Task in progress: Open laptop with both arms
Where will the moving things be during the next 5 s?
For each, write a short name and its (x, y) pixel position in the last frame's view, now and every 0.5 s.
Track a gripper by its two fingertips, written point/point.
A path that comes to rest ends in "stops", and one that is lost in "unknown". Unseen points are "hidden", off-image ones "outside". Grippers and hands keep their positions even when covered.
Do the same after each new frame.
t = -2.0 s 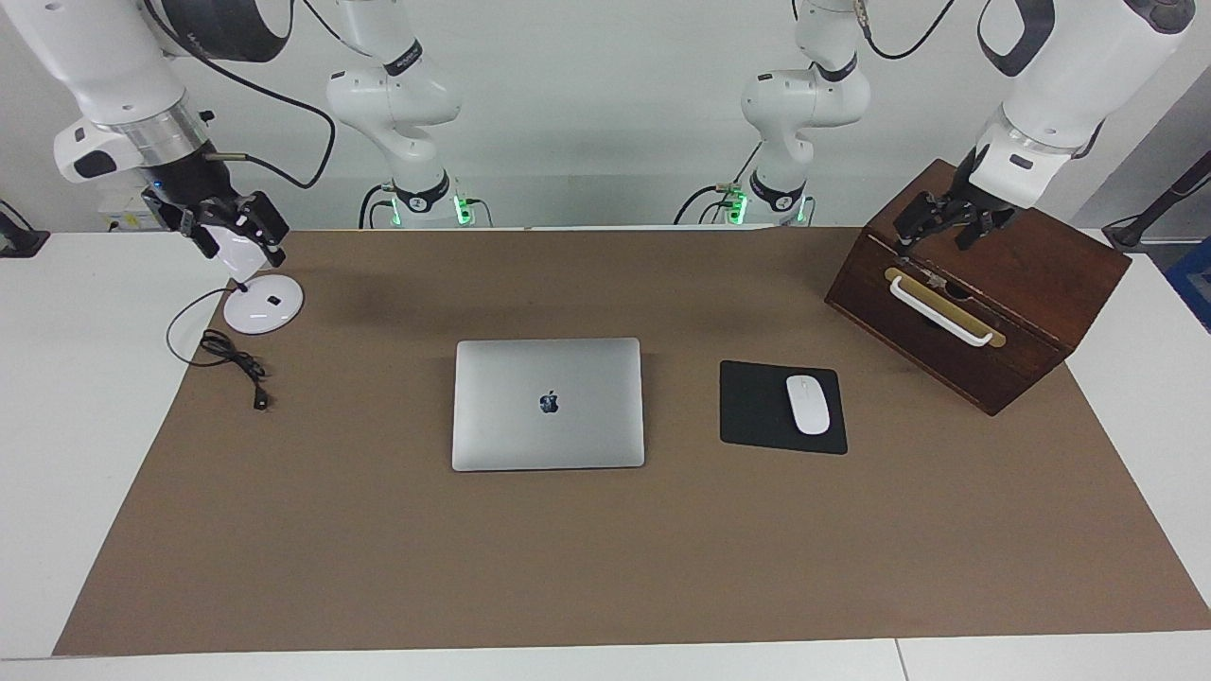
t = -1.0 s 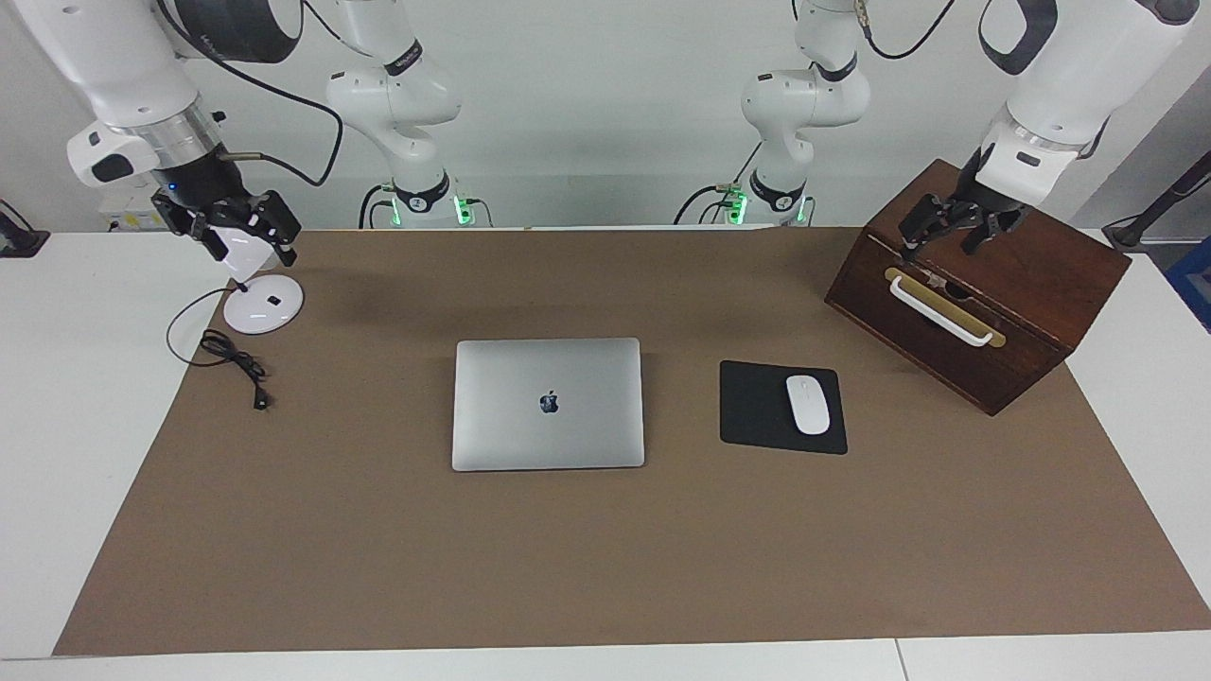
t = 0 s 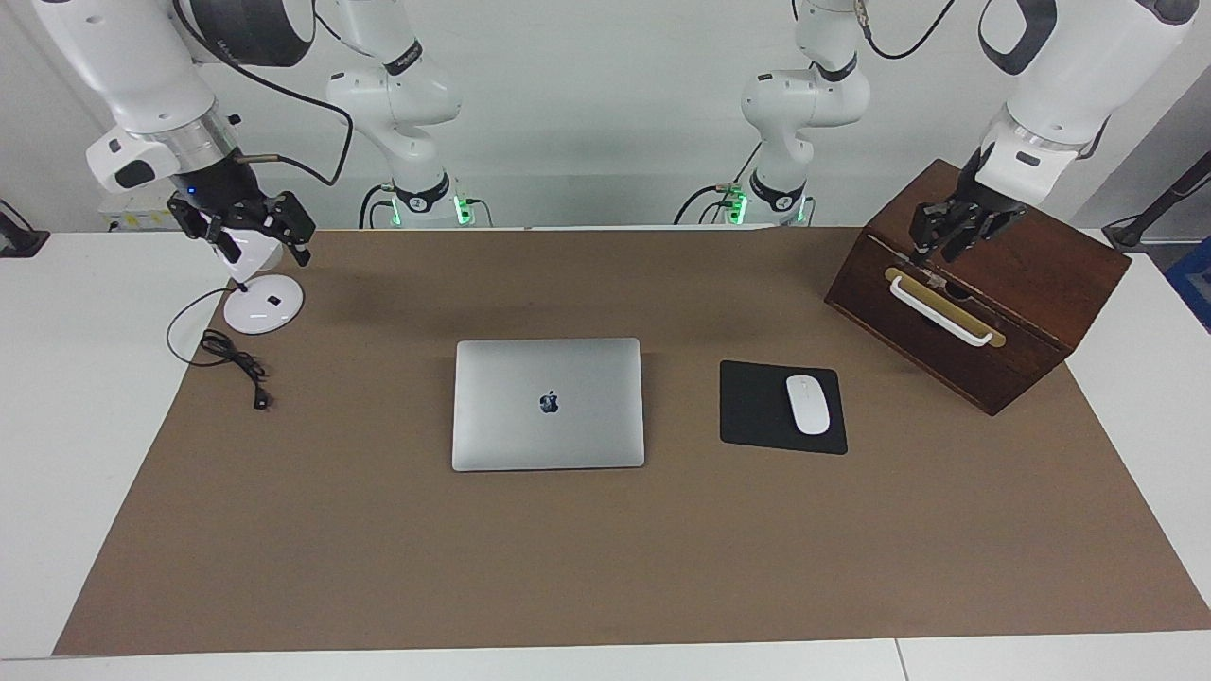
robot's left gripper: (918, 258)/(953, 254) (933, 266)/(933, 266) (886, 300)/(887, 300) (822, 315)/(823, 315) (771, 330)/(771, 330) (720, 330)/(720, 331) (673, 336)/(673, 337) (653, 335)/(653, 335) (642, 346)/(643, 346) (634, 362)/(635, 362) (630, 370)/(631, 370)
robot's right gripper: (236, 258)/(300, 261) (240, 256)/(305, 259) (239, 256)/(303, 258) (260, 271)/(321, 271) (368, 294)/(416, 297) (425, 329)/(468, 326) (476, 330)/(517, 321) (526, 324)/(549, 323) (541, 315)/(555, 317) (537, 317)/(552, 320) (530, 321)/(546, 323)

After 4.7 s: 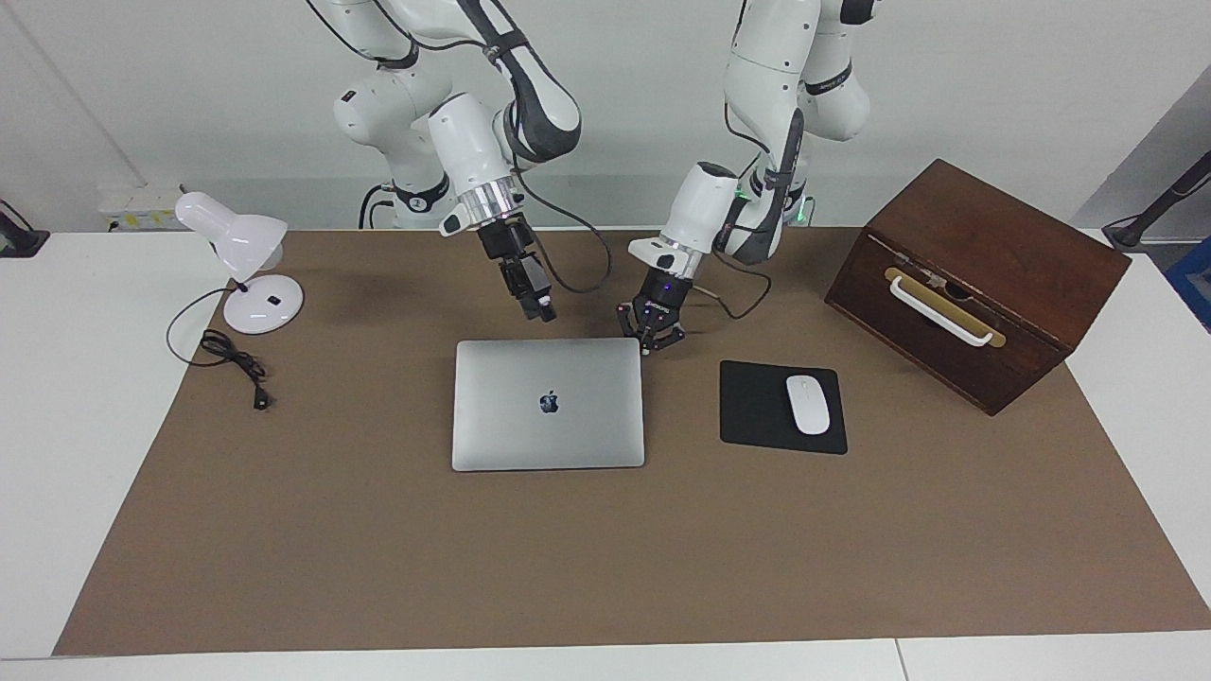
robot's right gripper: (533, 319)/(549, 321) (528, 322)/(543, 324) (527, 322)/(543, 324) (528, 322)/(542, 325) (546, 317)/(557, 323) (549, 320)/(562, 329) (546, 328)/(557, 337) (540, 340)/(551, 350) (536, 350)/(547, 361) (544, 360)/(554, 369) (538, 377)/(547, 384)

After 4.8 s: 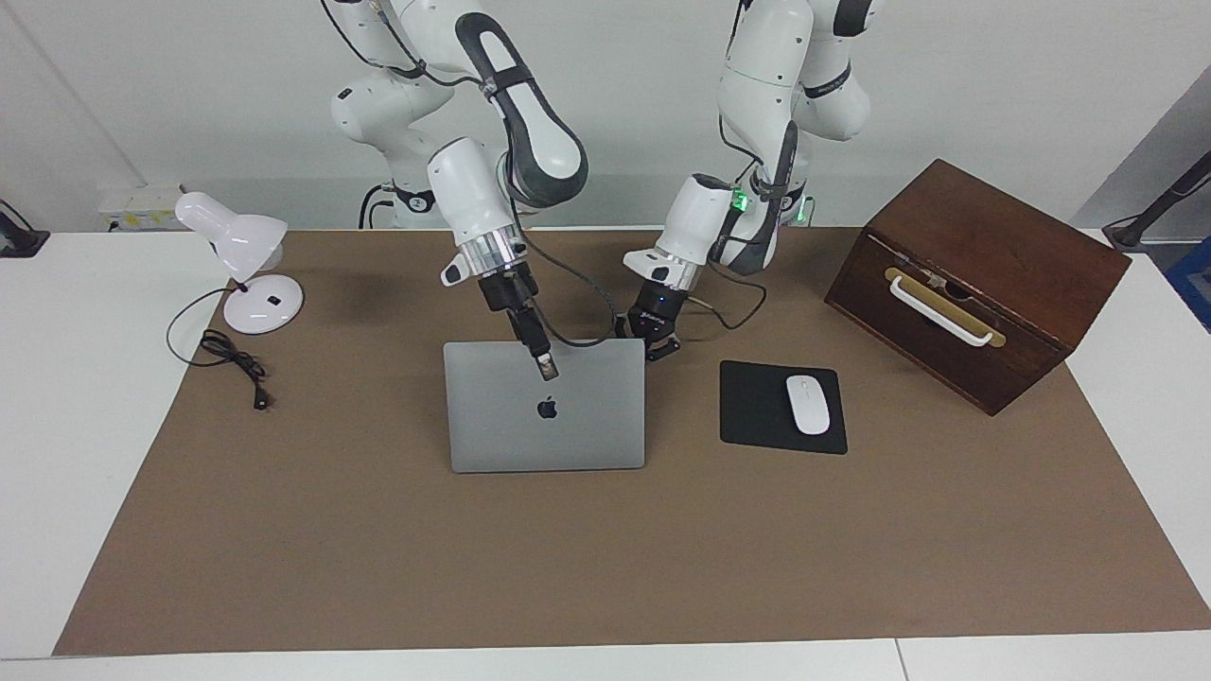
robot's left gripper: (627, 377)/(628, 377) (627, 377)/(628, 377) (627, 377)/(628, 377) (627, 377)/(628, 377) (627, 377)/(628, 377) (627, 377)/(628, 377) (627, 377)/(628, 377) (628, 377)/(628, 378) (637, 372)/(638, 372) (659, 343)/(659, 343) (710, 320)/(710, 320)
robot's right gripper: (542, 368)/(551, 377) (537, 384)/(544, 392) (536, 396)/(542, 403) (522, 411)/(523, 417) (514, 419)/(513, 425) (505, 426)/(500, 431) (596, 384)/(600, 381) (674, 318)/(675, 291) (576, 291)/(585, 211) (419, 179)/(448, 42) (253, 174)/(324, 63)

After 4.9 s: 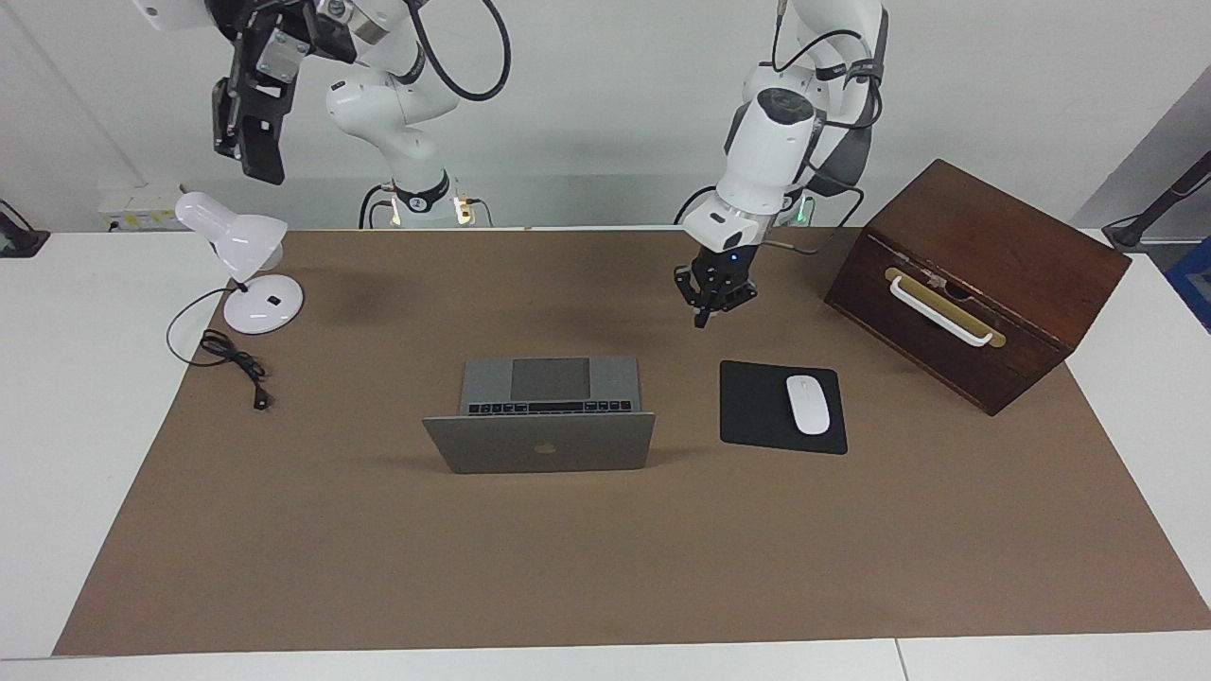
robot's left gripper: (694, 327)/(695, 328) (778, 288)/(779, 288) (814, 273)/(846, 277) (872, 246)/(930, 257) (922, 240)/(980, 245) (951, 247)/(1008, 246) (937, 235)/(994, 233) stops
robot's right gripper: (279, 171)/(341, 53) (149, 198)/(261, 130) (185, 234)/(299, 196) (222, 213)/(320, 183) (236, 216)/(316, 193) (223, 184)/(290, 184) (242, 170)/(300, 180) (247, 169)/(305, 182) (245, 171)/(302, 183) (235, 184)/(294, 193) (220, 208)/(287, 207)

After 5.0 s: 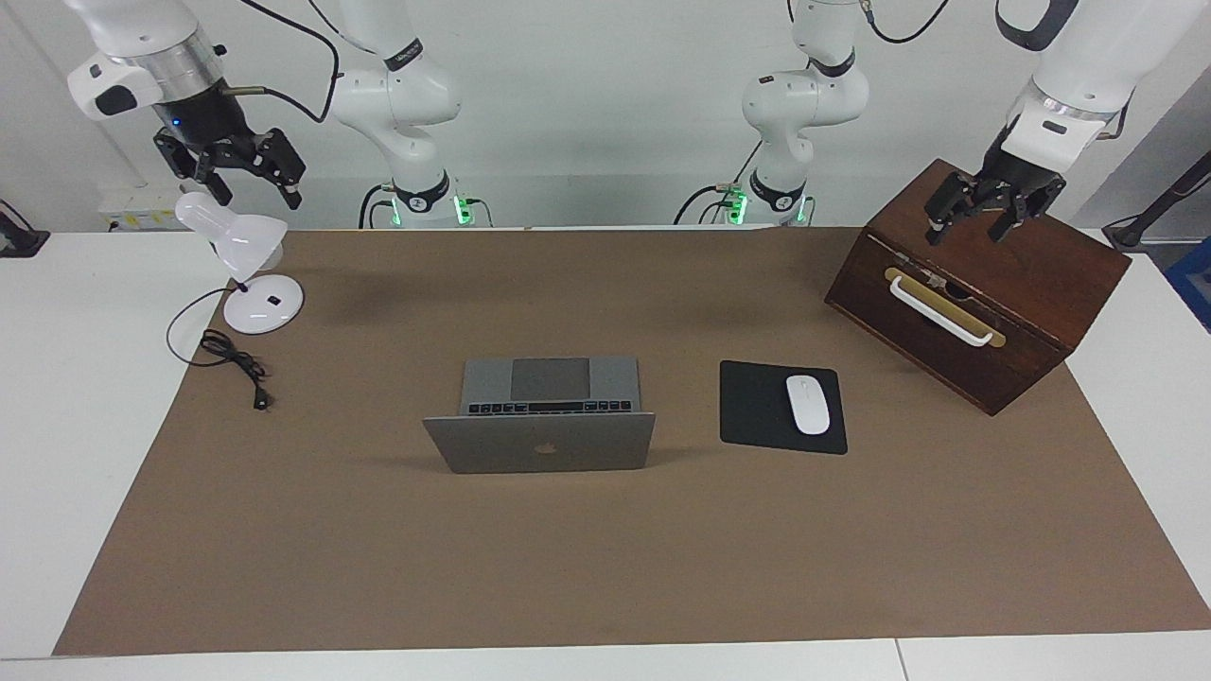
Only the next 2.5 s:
robot's right gripper: (221, 206)/(288, 206) (215, 216)/(282, 211) (227, 217)/(296, 211) (222, 230)/(291, 227) (190, 240)/(262, 239) (182, 248)/(254, 248)

